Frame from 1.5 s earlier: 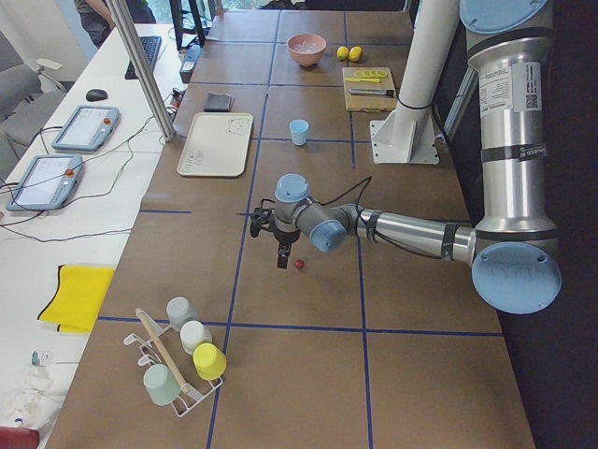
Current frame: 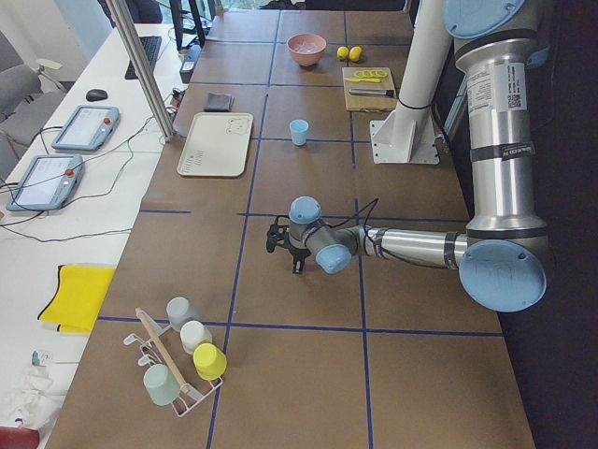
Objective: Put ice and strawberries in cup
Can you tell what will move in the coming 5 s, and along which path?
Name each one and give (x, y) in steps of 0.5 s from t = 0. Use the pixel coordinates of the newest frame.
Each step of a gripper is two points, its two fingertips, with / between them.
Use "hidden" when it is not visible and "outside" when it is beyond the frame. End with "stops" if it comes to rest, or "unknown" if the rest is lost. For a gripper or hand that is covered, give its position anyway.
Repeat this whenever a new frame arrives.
black robot gripper: (297, 273)/(298, 268) (298, 242)/(299, 237) (300, 211)/(300, 207) (301, 180)/(301, 177) (304, 144)/(304, 141) (303, 132)/(303, 130) (301, 126)/(301, 123) (299, 120)/(299, 117) (287, 142)/(285, 139) (272, 172)/(267, 168) (257, 202)/(250, 197)

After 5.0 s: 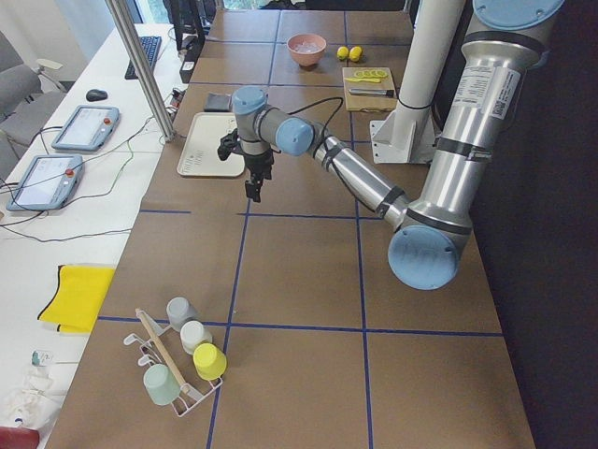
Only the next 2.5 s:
black robot gripper: (257, 202)/(249, 197) (263, 255)/(259, 249) (269, 308)/(269, 301) (273, 337)/(275, 328) (276, 340)/(278, 332) (278, 342)/(279, 334)

